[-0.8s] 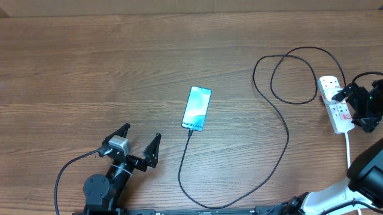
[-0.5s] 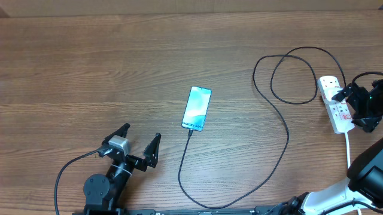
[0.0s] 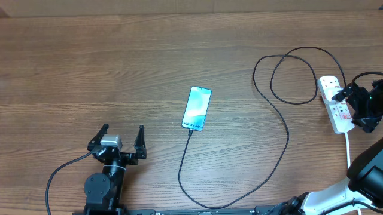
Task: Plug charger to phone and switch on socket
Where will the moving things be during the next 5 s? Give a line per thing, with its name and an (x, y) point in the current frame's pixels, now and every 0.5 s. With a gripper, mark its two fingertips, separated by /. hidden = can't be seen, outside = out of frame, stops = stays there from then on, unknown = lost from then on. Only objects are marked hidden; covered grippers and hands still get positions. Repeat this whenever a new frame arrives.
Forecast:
robot's right gripper: (334, 99)/(354, 120) (334, 99)/(354, 120) (334, 99)/(354, 120) (335, 97)/(355, 119) (353, 84)/(376, 106) (324, 68)/(353, 84) (271, 71)/(301, 76) (279, 70)/(312, 74) (276, 76)/(307, 80) (266, 95)/(294, 99) (258, 105)/(283, 107)

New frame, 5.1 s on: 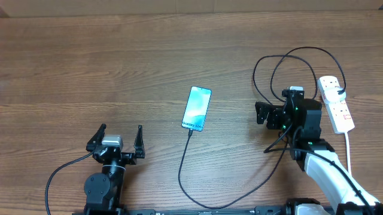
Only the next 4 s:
robot's right gripper: (258, 104)/(283, 105) (256, 114)/(281, 112) (257, 122)/(283, 120) (255, 128)/(281, 124) (258, 126)/(287, 119) stops

